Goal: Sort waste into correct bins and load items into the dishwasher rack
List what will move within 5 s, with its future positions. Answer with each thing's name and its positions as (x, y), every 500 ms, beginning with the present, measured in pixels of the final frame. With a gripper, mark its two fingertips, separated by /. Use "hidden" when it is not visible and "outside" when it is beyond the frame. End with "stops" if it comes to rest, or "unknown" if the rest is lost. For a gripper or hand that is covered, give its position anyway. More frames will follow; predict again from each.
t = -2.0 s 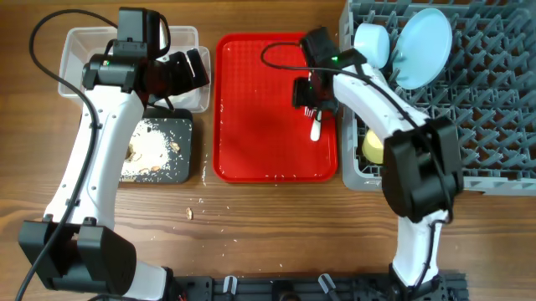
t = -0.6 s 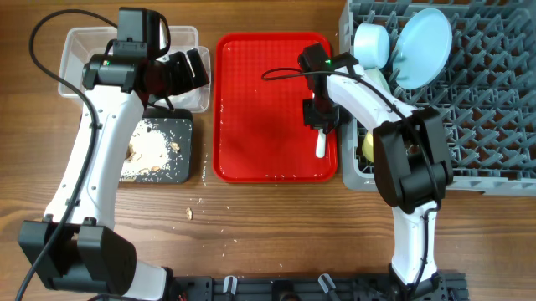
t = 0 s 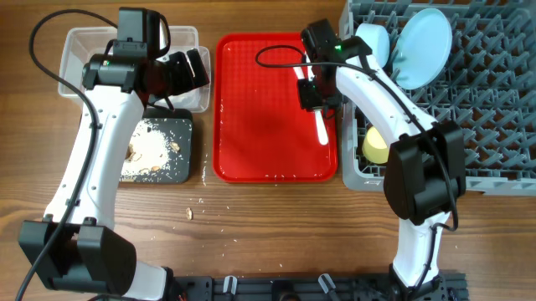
white plastic spoon: (318, 115) (305, 116) (304, 116) (304, 116) (303, 116) (313, 107) (340, 90) (437, 95) (441, 111) (430, 127) (430, 127)
white plastic fork: (307, 94) (300, 99) (300, 99) (300, 99) (298, 97) (297, 98) (299, 103) stops
robot's right gripper: (316, 105)/(324, 104) (314, 77)/(329, 77) (305, 96)/(322, 101) (312, 102)/(328, 109) (316, 104)/(328, 110) (322, 107)/(323, 107) (357, 60)/(358, 60) (484, 80)/(485, 82) (446, 88)/(451, 95) (310, 67)/(347, 65) (297, 111)/(321, 103)

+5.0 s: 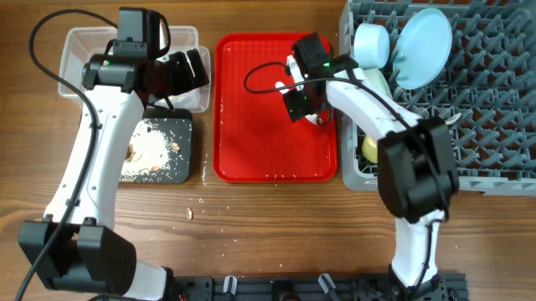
white plastic fork: (299, 103) (299, 103) (357, 84) (411, 73) (427, 112) (424, 118) (421, 124) stops
robot's right gripper: (297, 111)/(321, 103) (303, 106)/(311, 103) (311, 111)/(313, 111) (429, 55)/(432, 56) (427, 101)/(437, 124) (423, 68)/(453, 100) (418, 82)/(463, 102) (406, 91)/(454, 104) (386, 147)/(426, 156) (386, 146)/(424, 152) (385, 146)/(423, 152)

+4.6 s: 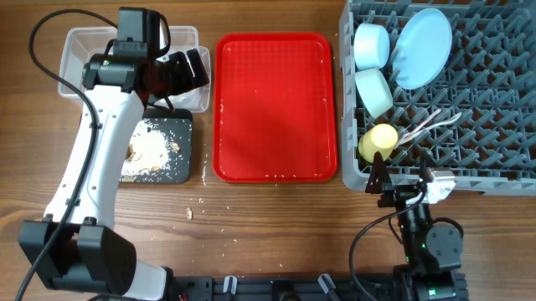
robot's left gripper: (164, 87)/(204, 72) (164, 87)/(204, 72) (164, 87)/(204, 72) (158, 83)/(199, 68) (141, 91)/(183, 82) (139, 150)/(178, 144) (140, 162)/(180, 158) stops

